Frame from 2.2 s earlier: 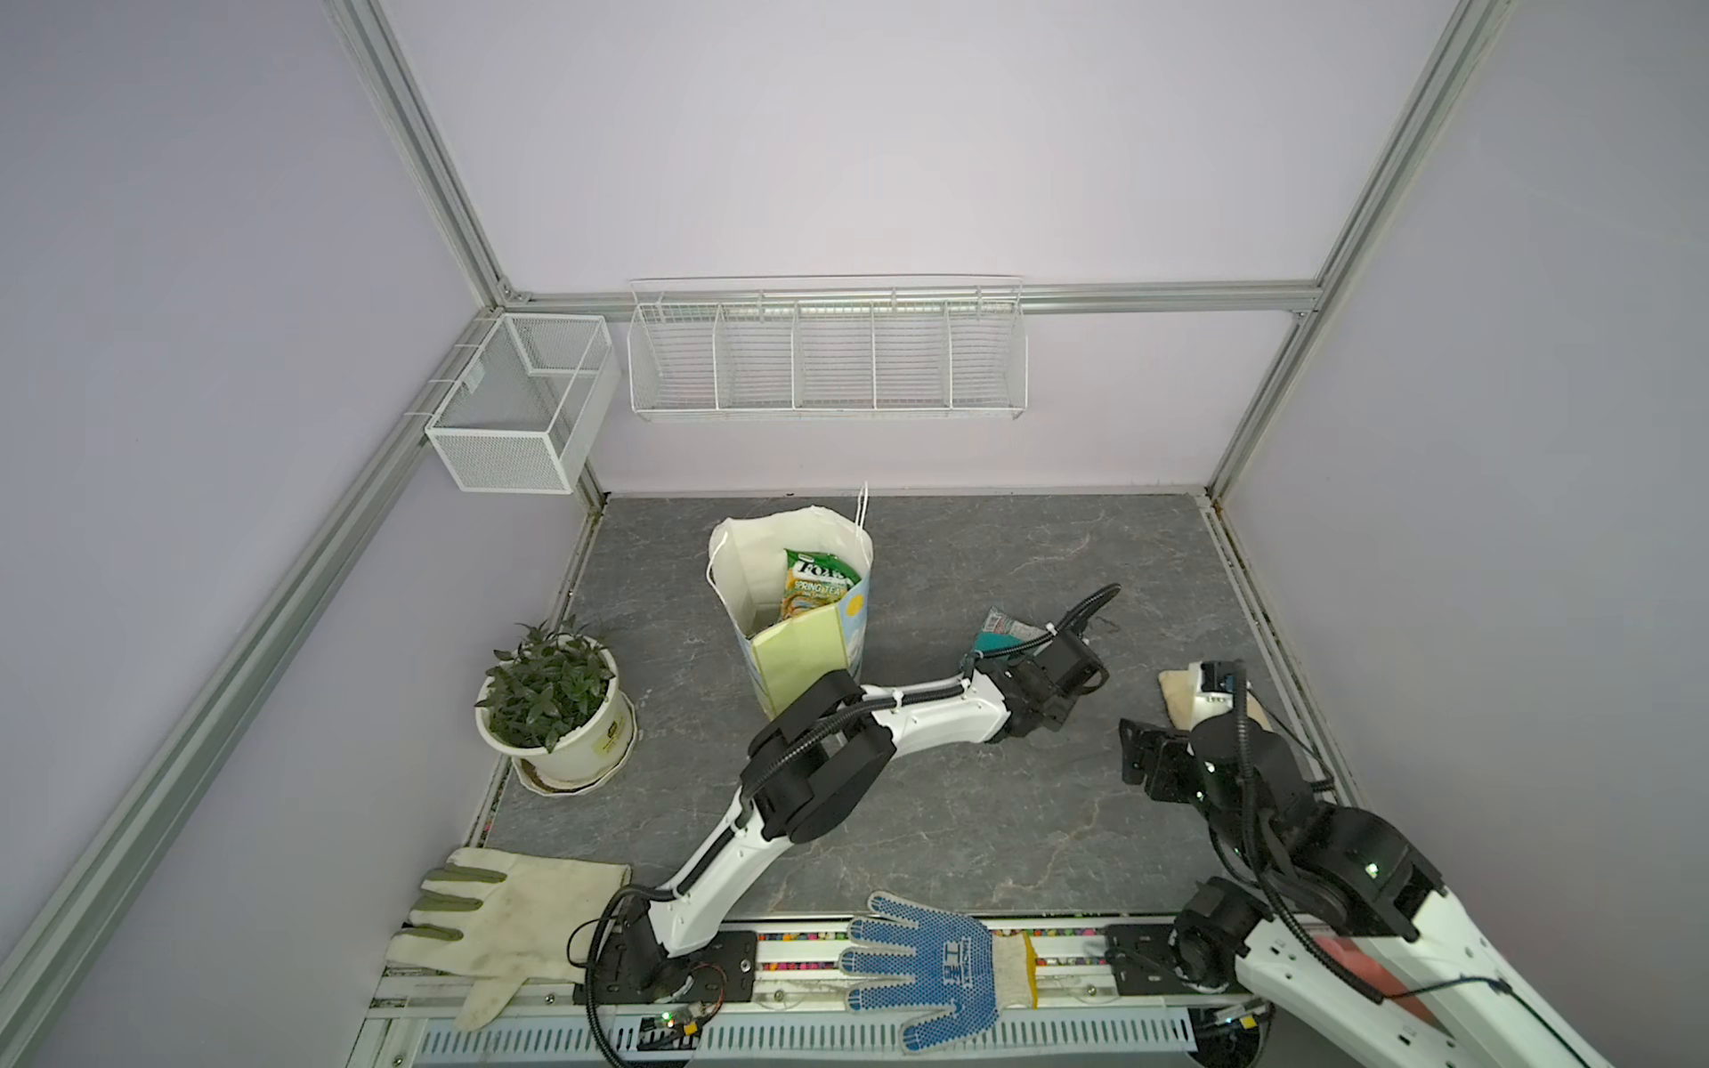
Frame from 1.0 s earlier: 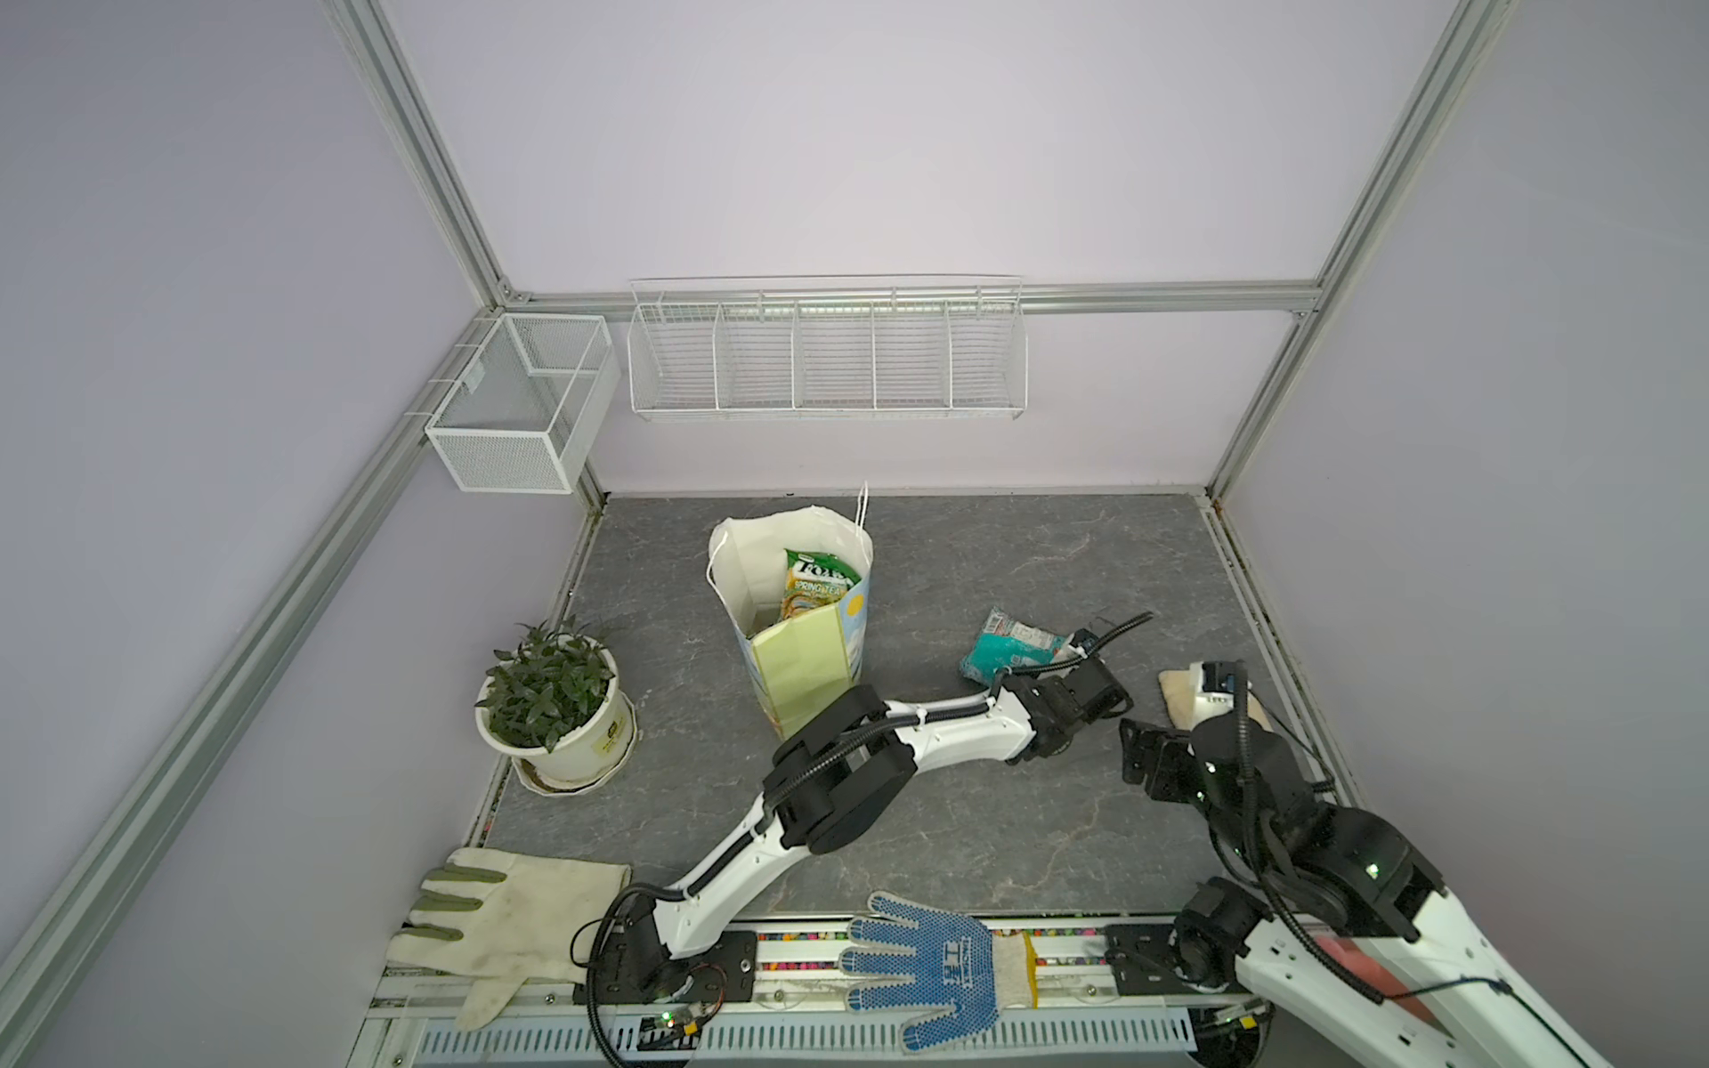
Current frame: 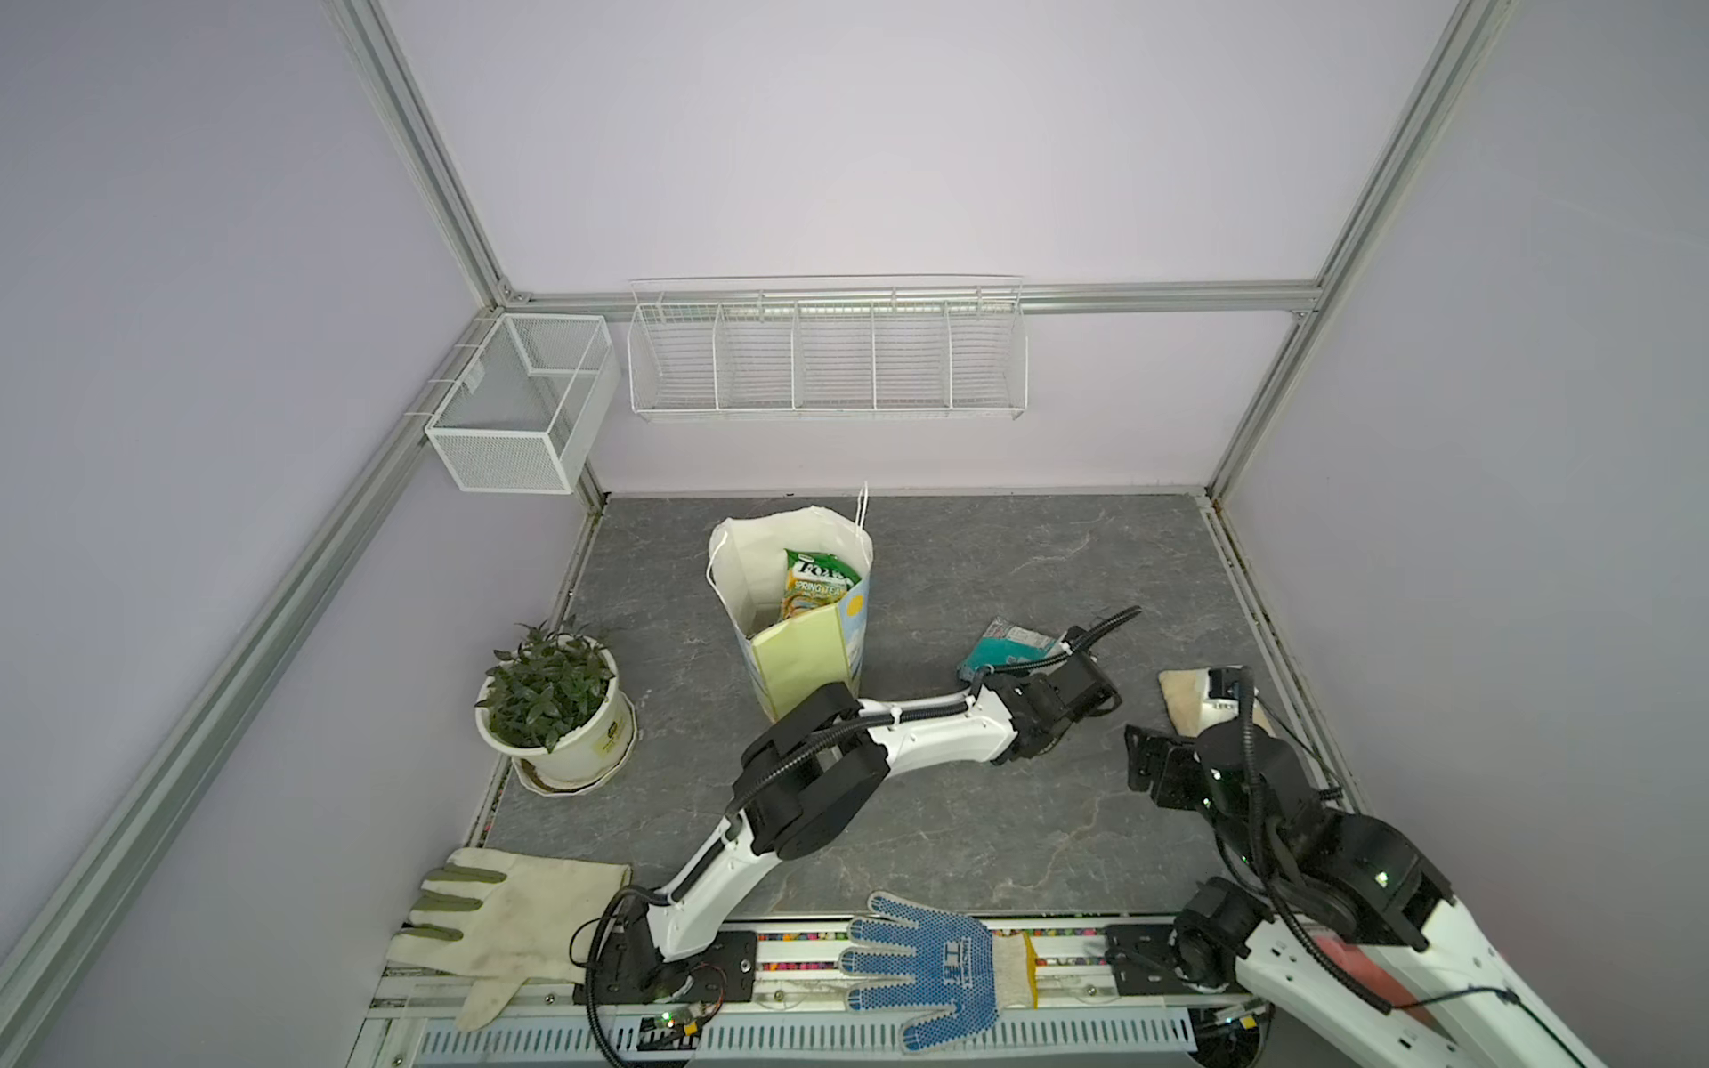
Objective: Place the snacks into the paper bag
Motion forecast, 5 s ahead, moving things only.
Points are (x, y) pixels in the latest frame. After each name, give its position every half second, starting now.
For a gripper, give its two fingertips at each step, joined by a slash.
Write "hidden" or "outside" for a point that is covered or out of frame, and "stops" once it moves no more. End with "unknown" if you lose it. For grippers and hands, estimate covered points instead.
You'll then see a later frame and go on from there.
teal snack packet: (1015, 657) (1031, 650) (1048, 642) (1062, 624) (1063, 594) (1056, 565) (1032, 542) (996, 533) (945, 522) (894, 518) (841, 513)
robot's left gripper: (1038, 689)/(1040, 690) (1041, 680)/(1043, 682) (1047, 662)/(1050, 664) (1048, 638)/(1051, 640) (1049, 607)/(1052, 608) (1035, 592)/(1038, 594) (1013, 574)/(1016, 575) (982, 563)/(985, 565) (939, 551)/(942, 552) (892, 547)/(895, 548) (844, 542)/(847, 542)
robot's right gripper: (1130, 725)/(1196, 734) (1133, 725)/(1199, 736) (1133, 725)/(1199, 736) (1130, 729)/(1195, 741) (1117, 738)/(1180, 749) (1104, 743)/(1164, 753) (1093, 745)/(1153, 754) (1080, 740)/(1139, 749) (1075, 741)/(1133, 749) stops

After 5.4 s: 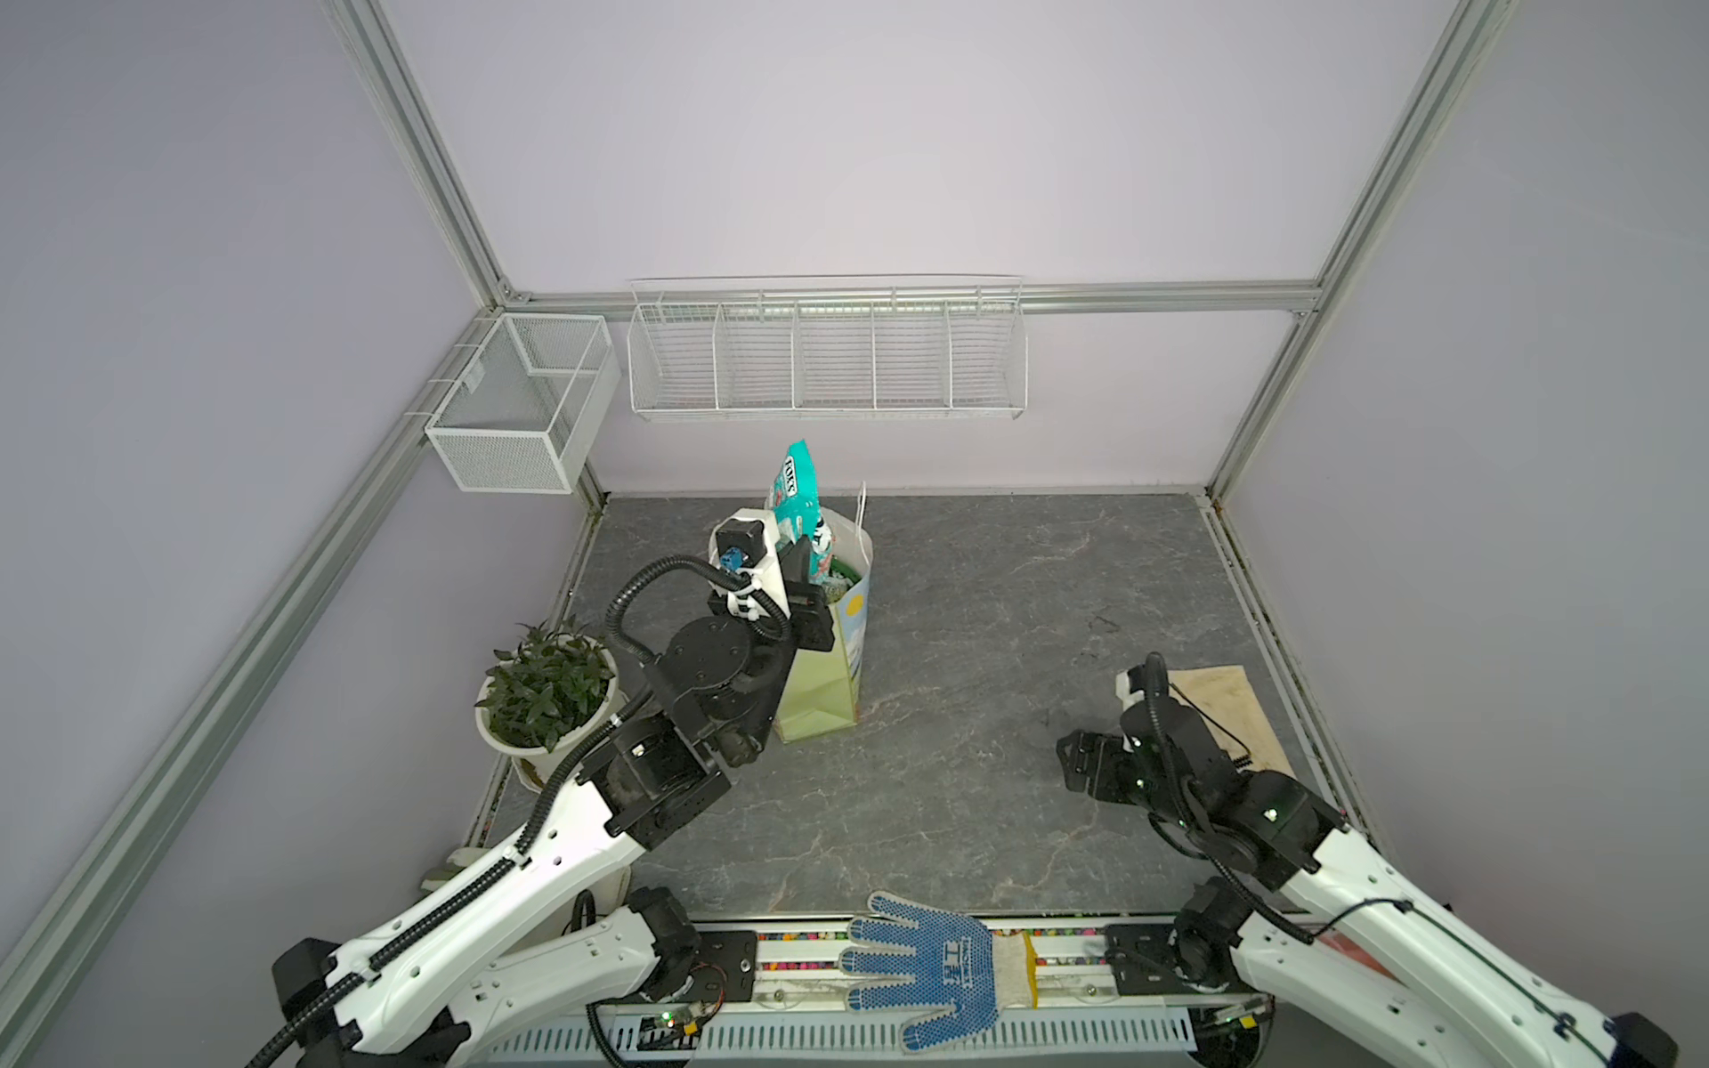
teal snack packet: (796, 513) (767, 519) (771, 531) (775, 544) (779, 573) (784, 591) stops
robot's left gripper: (803, 539)/(806, 540) (772, 541)/(775, 541) (771, 548)/(774, 548) (778, 557)/(781, 557) (759, 558)/(802, 555) (758, 556)/(802, 555) (751, 555)/(794, 553) (739, 561)/(783, 560) (715, 564)/(760, 564) (677, 572)/(725, 569) (677, 586)/(726, 581)
robot's right gripper: (1060, 738)/(1117, 747) (1058, 737)/(1115, 745) (1055, 737)/(1112, 746) (1050, 740)/(1108, 748) (1047, 738)/(1104, 747) (1046, 738)/(1102, 746) (1044, 737)/(1101, 746) (1042, 738)/(1099, 747) (1041, 739)/(1098, 747) (1028, 732)/(1085, 738) (994, 687)/(1053, 689)

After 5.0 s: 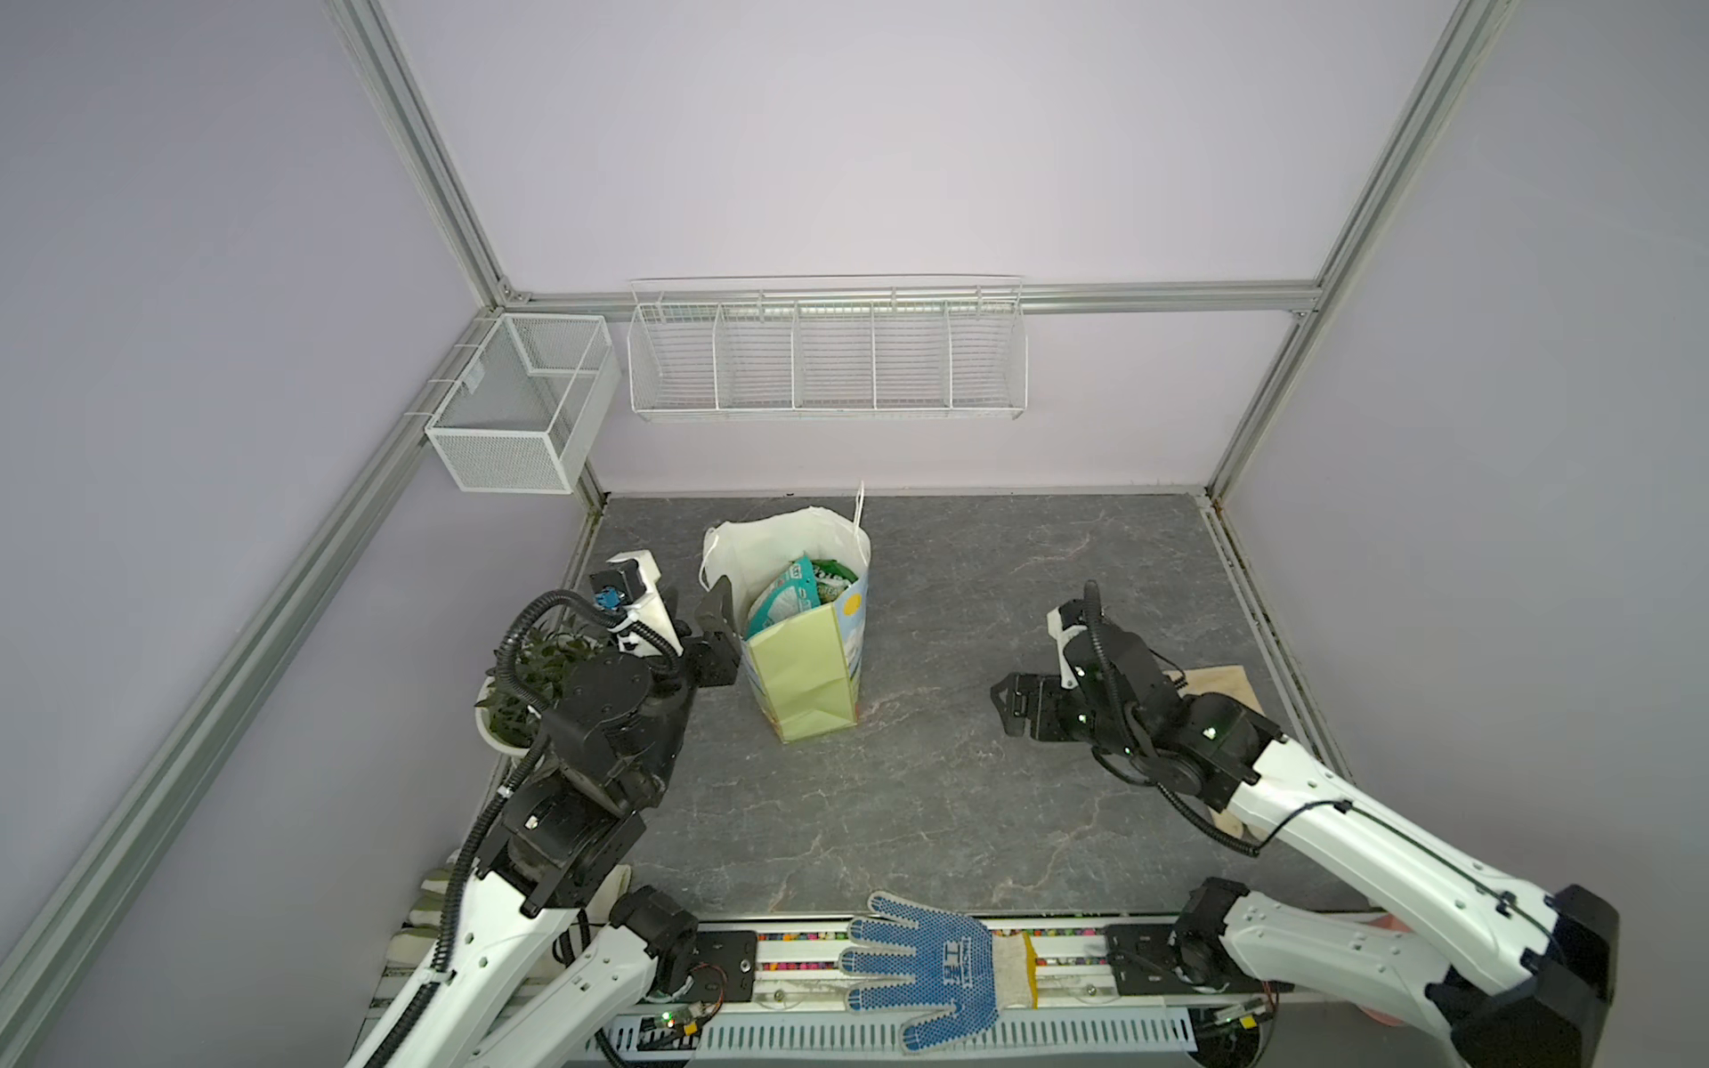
teal snack packet: (785, 598) (785, 598) (785, 598) (783, 598) (817, 600) (894, 607) (940, 611) stops
green and white paper bag: (796, 619) (796, 619) (796, 619) (794, 621) (827, 624) (905, 630) (951, 633) stops
robot's left gripper: (677, 586)/(726, 581) (662, 590)/(709, 580) (667, 584)/(711, 574) (687, 568)/(719, 561) (723, 557)/(743, 554) (822, 558)/(838, 559) (803, 550)/(836, 551) (760, 553)/(797, 555) (723, 578)/(765, 577) (700, 591)/(745, 588) (685, 615)/(732, 611)
robot's right gripper: (994, 688)/(1053, 689) (929, 619)/(987, 613) (831, 527)/(882, 520) (829, 532)/(831, 532) (906, 538)/(907, 538) (1002, 542)/(1005, 542) (996, 545)/(1048, 541) (1021, 562)/(1092, 556) (1065, 593)/(1141, 587) (1097, 610)/(1176, 605) (1104, 642)/(1184, 636)

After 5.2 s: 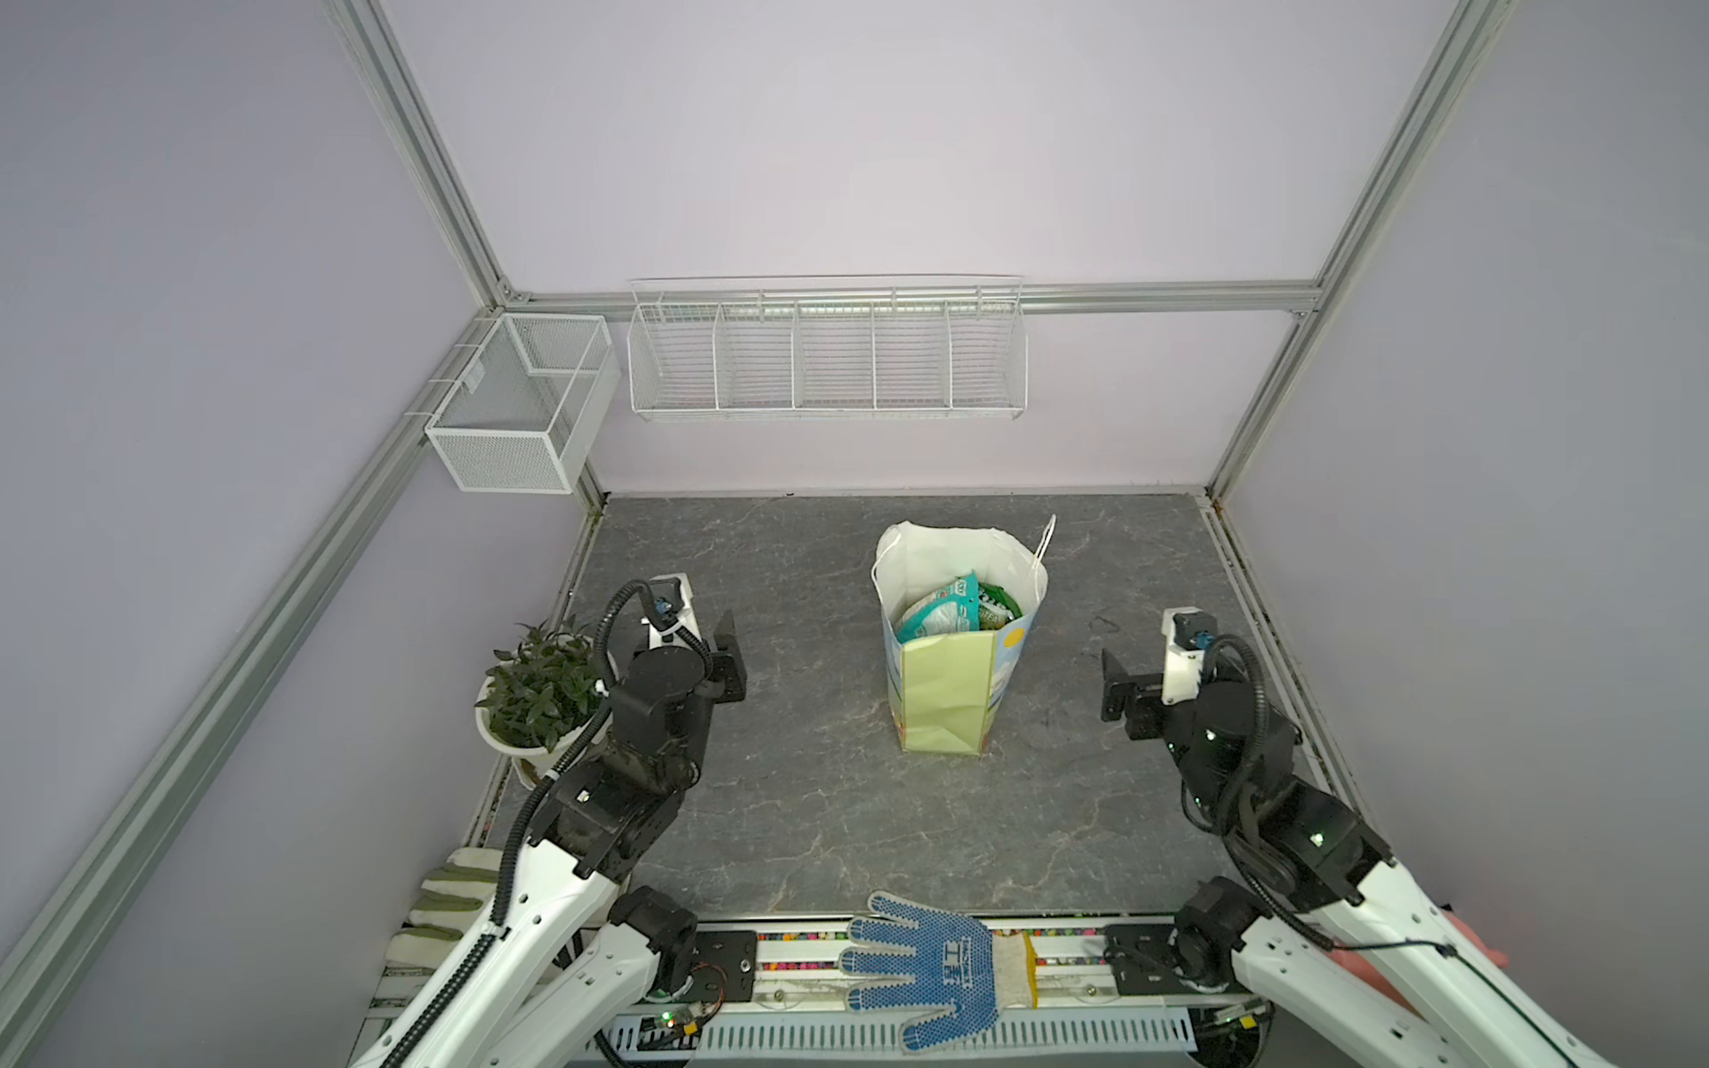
robot's left gripper: (681, 621)/(729, 616) (658, 650)/(730, 640) (636, 666)/(715, 649) (623, 685)/(701, 664) (629, 697)/(705, 679) (639, 707)/(714, 693) (645, 708)/(720, 697) (649, 700)/(724, 689) (637, 695)/(711, 678) (633, 692)/(706, 672) (630, 690)/(702, 668)
robot's right gripper: (1110, 650)/(1190, 645) (1123, 672)/(1203, 672) (1139, 684)/(1211, 689) (1141, 692)/(1213, 699) (1146, 696)/(1217, 704) (1143, 710)/(1212, 718) (1152, 705)/(1221, 718) (1162, 697)/(1229, 715) (1158, 678)/(1223, 697) (1170, 666)/(1234, 692) (1214, 679)/(1272, 720)

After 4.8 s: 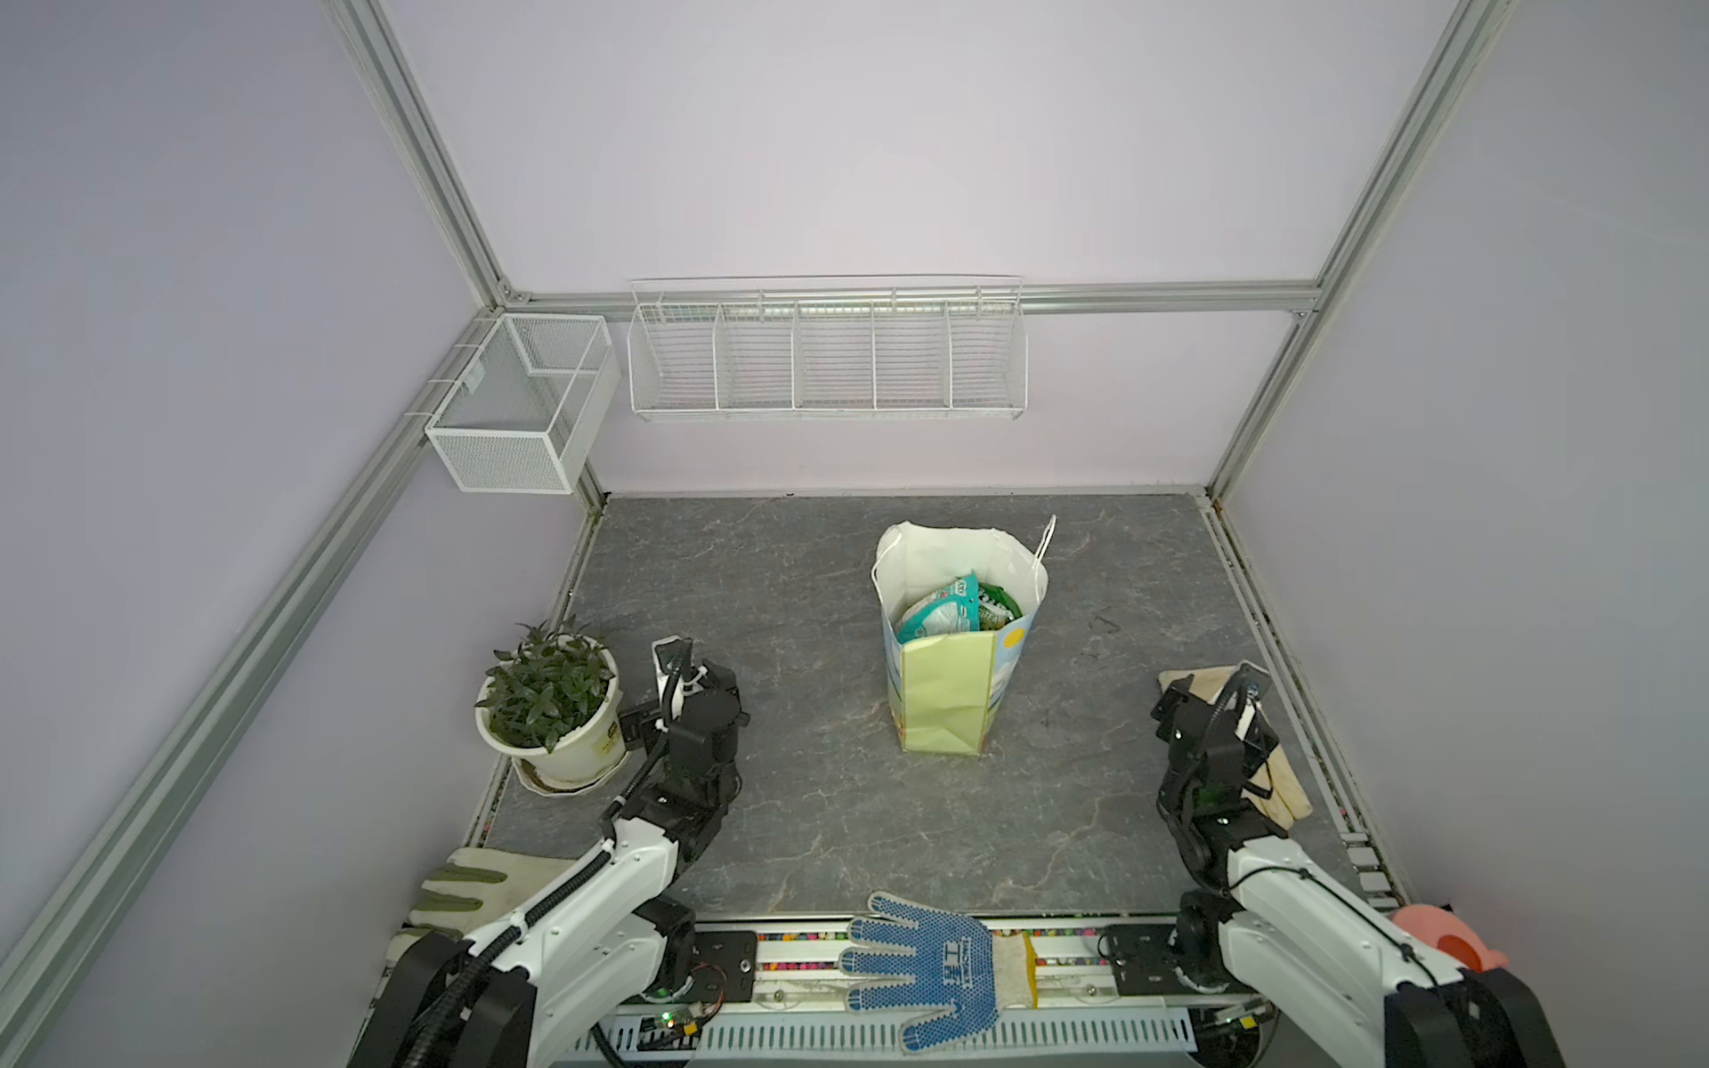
plant in white pot: (553, 708) (553, 708) (553, 708) (553, 708) (551, 708) (534, 705) (515, 702) stops
robot's left gripper: (630, 688)/(702, 665) (623, 687)/(693, 661) (613, 678)/(683, 647) (612, 673)/(681, 641) (602, 666)/(670, 629) (596, 675)/(662, 636) (606, 690)/(675, 656) (646, 666)/(717, 649) (652, 663)/(723, 649) (654, 659)/(723, 650) (637, 625)/(704, 612)
robot's right gripper: (1198, 676)/(1257, 712) (1221, 683)/(1277, 726) (1210, 670)/(1268, 707) (1191, 649)/(1251, 679) (1180, 661)/(1240, 688) (1137, 636)/(1199, 648) (1127, 643)/(1190, 651) (1130, 642)/(1192, 648) (1125, 639)/(1187, 644) (1139, 622)/(1198, 631) (1136, 623)/(1195, 631)

